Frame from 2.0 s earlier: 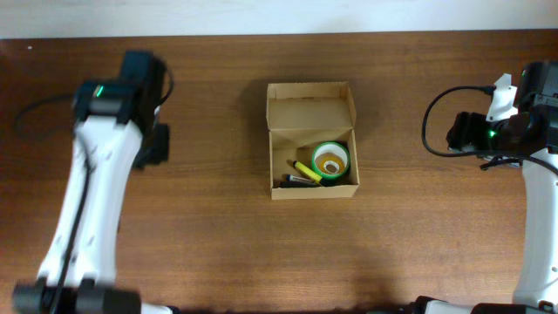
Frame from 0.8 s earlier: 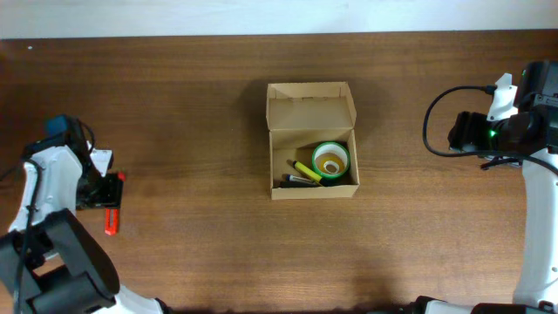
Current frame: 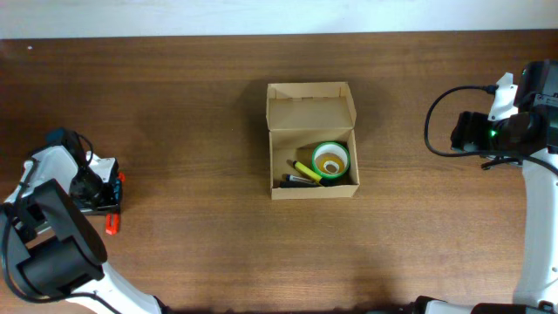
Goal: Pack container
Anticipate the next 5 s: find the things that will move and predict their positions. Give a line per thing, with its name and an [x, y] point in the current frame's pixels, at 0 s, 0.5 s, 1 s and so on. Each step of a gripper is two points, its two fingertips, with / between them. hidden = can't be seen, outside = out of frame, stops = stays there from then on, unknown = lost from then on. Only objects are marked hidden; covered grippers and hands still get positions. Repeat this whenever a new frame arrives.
orange utility knife: [114, 203] [138, 187] [187, 96] [292, 143] [317, 154] [312, 161] [306, 167] stops
robot's left gripper: [114, 215]/[119, 214] [135, 198]/[138, 198] [183, 102]/[187, 104] [282, 141]/[283, 145] [308, 151]/[309, 155] [309, 161]/[309, 164] [301, 158]/[304, 174] [306, 115]/[321, 153] [206, 39]/[206, 39] [232, 72]/[232, 72] [248, 89]/[248, 89]
robot's right gripper: [453, 136]/[489, 144] [453, 136]/[489, 144] [452, 136]/[488, 144] [450, 135]/[489, 144] [448, 135]/[487, 144] [448, 135]/[487, 144] [448, 135]/[487, 144] [448, 135]/[487, 144] [444, 125]/[444, 125] [385, 119]/[385, 119] [368, 114]/[368, 114]

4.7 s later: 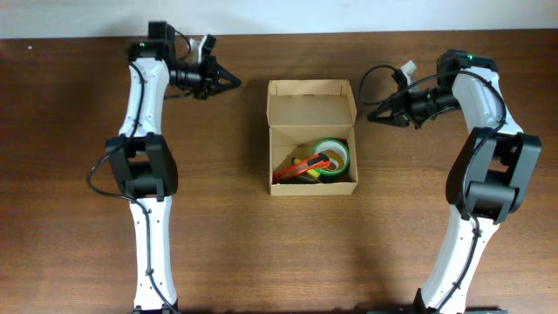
cardboard box with hinged lid: [312, 138] [312, 138] [312, 138] [312, 134] [310, 135] [308, 149] [309, 160] stops
robot's left gripper: [241, 80]/[241, 80] [263, 99]/[263, 99] [273, 105]/[273, 105] [283, 107]/[283, 107] [288, 85]/[288, 85] [297, 91]/[297, 91] [311, 122]/[311, 122] [267, 110]/[267, 110] [263, 137]/[263, 137] [259, 156]/[259, 156] [261, 152]/[261, 152]
robot's right gripper: [369, 118]/[369, 118] [364, 124]/[364, 124] [349, 125]/[349, 125] [348, 127]/[348, 127] [351, 110]/[351, 110] [347, 106]/[347, 106] [357, 105]/[357, 105] [376, 115]/[376, 115] [369, 157]/[369, 157] [355, 172]/[355, 172] [355, 172]/[355, 172]

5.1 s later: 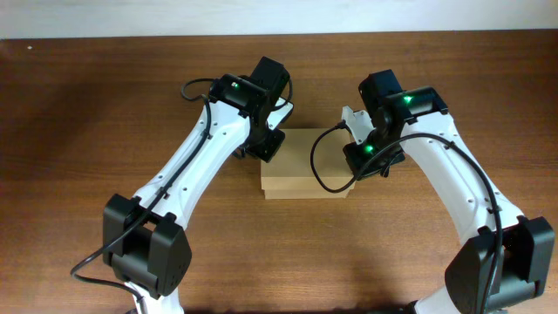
robot's left gripper: [261, 150]/[261, 150] [274, 165]/[274, 165] [272, 174]/[272, 174] [265, 169]/[265, 169] [145, 104]/[168, 107] [89, 112]/[141, 110] stops
robot's right gripper: [355, 172]/[355, 172] [355, 172]/[355, 172] [338, 179]/[338, 179] [339, 181]/[339, 181] [412, 122]/[448, 125] [435, 124]/[480, 131] [435, 124]/[480, 131] [441, 84]/[488, 87] [399, 165]/[454, 150] [395, 185]/[448, 173] [395, 182]/[446, 174]

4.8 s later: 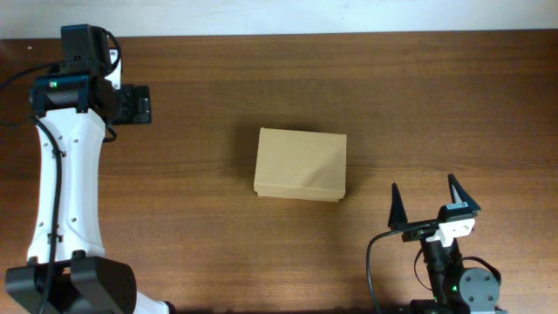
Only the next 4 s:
robot's left gripper: [90, 112]/[141, 110] [90, 112]/[141, 110] [89, 112]/[141, 110] [95, 128]/[151, 124] [130, 185]/[180, 186] [137, 195]/[185, 196] stops
robot's right gripper: [396, 184]/[447, 175] [387, 191]/[434, 183] stops

